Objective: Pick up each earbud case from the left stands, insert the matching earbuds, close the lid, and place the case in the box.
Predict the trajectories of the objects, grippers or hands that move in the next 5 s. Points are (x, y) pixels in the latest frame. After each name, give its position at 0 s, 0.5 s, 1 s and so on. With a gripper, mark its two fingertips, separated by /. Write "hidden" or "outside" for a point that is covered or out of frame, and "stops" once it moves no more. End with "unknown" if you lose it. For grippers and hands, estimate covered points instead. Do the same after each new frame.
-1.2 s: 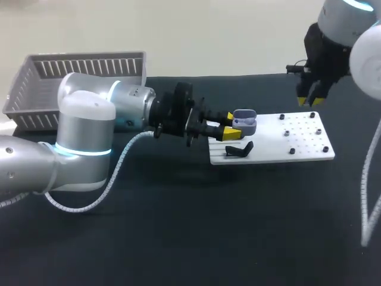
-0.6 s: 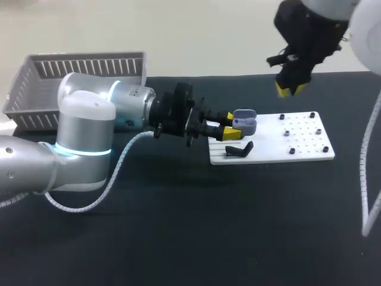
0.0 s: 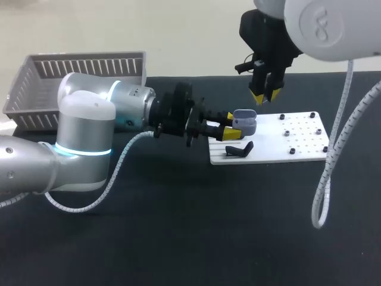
lavender earbud: (265, 100) (264, 99) (252, 107) (243, 113) (243, 117) (243, 118) (242, 118) (241, 120) (239, 121) (239, 121) hidden
robot's right gripper: (261, 102)/(268, 99) (261, 101)/(268, 99) (249, 108)/(256, 105) (238, 113)/(244, 110) (239, 118)/(246, 115) (241, 118)/(247, 115) (240, 118)/(246, 115) (238, 120)/(246, 116) (236, 103)/(272, 94) (244, 100)/(283, 98) (244, 112)/(282, 110)

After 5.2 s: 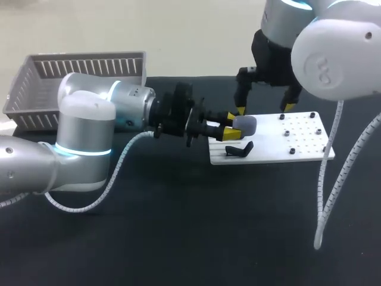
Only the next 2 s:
lavender earbud case: (245, 126) (243, 123) (219, 104) (171, 84) (126, 72)
robot's left gripper: (242, 125)/(241, 134) (242, 125)/(241, 134) (221, 102)/(221, 112) (163, 87)/(166, 97) (111, 69)/(116, 77)
robot's right gripper: (244, 113)/(282, 111) (241, 102)/(280, 93) (252, 96)/(288, 85) (248, 91)/(283, 83) (247, 92)/(282, 84)

